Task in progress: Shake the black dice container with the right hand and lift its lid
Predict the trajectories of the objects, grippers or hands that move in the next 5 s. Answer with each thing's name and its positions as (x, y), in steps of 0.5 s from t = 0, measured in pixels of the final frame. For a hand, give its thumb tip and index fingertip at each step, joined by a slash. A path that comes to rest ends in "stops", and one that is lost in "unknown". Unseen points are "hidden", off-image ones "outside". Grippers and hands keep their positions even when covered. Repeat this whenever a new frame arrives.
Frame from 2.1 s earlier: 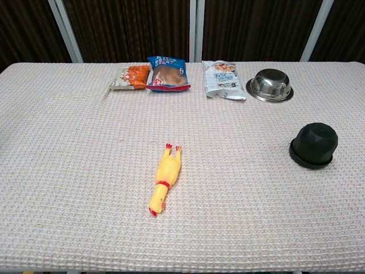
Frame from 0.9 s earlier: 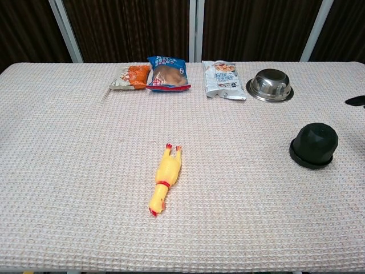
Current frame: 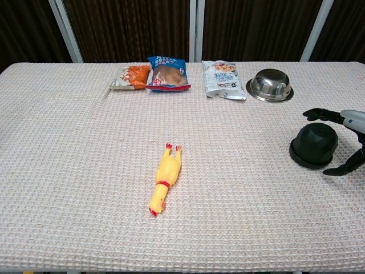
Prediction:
black dice cup lid: (315, 143) (315, 143) (315, 143) (315, 142) (316, 137) (324, 112) (337, 51) (339, 71) hidden (357, 77) (337, 91)
black dice cup base tray: (311, 152) (311, 152) (311, 152) (310, 150) (311, 145) (317, 121) (329, 59) (335, 78) hidden (353, 89) (333, 102)
right robot hand: (324, 172)/(303, 114) (321, 171)/(305, 114) (316, 168)/(301, 114) (314, 166)/(300, 113) (315, 161)/(302, 111) (321, 138)/(308, 98) (324, 106)/(313, 59) (334, 144)/(310, 107) outside (363, 103)/(344, 67) (342, 116)/(321, 79)

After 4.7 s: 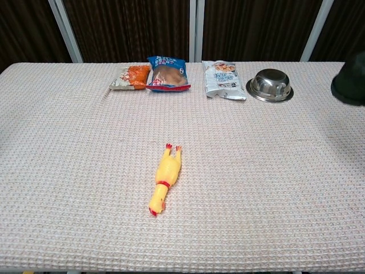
black dice cup lid: (357, 77) (323, 100) (277, 102) (262, 96) (321, 76) (286, 91) (289, 84) (284, 85) (291, 81) (300, 83) (304, 83)
black dice cup base tray: (353, 89) (320, 111) (275, 114) (259, 109) (315, 89) (281, 102) (285, 96) (280, 98) (287, 94) (296, 95) (299, 96)
right robot hand: (363, 103)/(344, 67) (327, 124)/(306, 88) (282, 128)/(262, 87) (267, 122)/(246, 79) (322, 102)/(303, 64) (289, 116)/(271, 76) (293, 110)/(274, 69) (288, 112)/(268, 70) (296, 108)/(274, 65) (304, 109)/(284, 68) (309, 110)/(288, 68)

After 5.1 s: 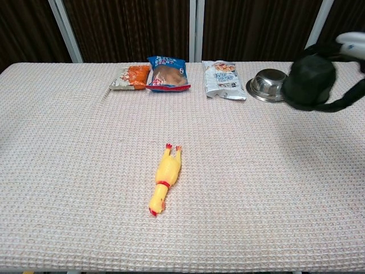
black dice cup lid: (310, 81) (335, 95) (319, 121) (307, 137) (306, 142) (307, 142) (304, 128) (354, 103) (357, 136) stops
black dice cup base tray: (305, 93) (329, 106) (315, 130) (304, 146) (303, 150) (303, 151) (295, 146) stops
right robot hand: (315, 107)/(293, 65) (340, 121)/(318, 82) (323, 145)/(302, 109) (313, 160)/(291, 123) (316, 162)/(292, 107) (314, 160)/(291, 99) (311, 143)/(291, 86) (364, 114)/(349, 62) (364, 131)/(362, 79) outside outside

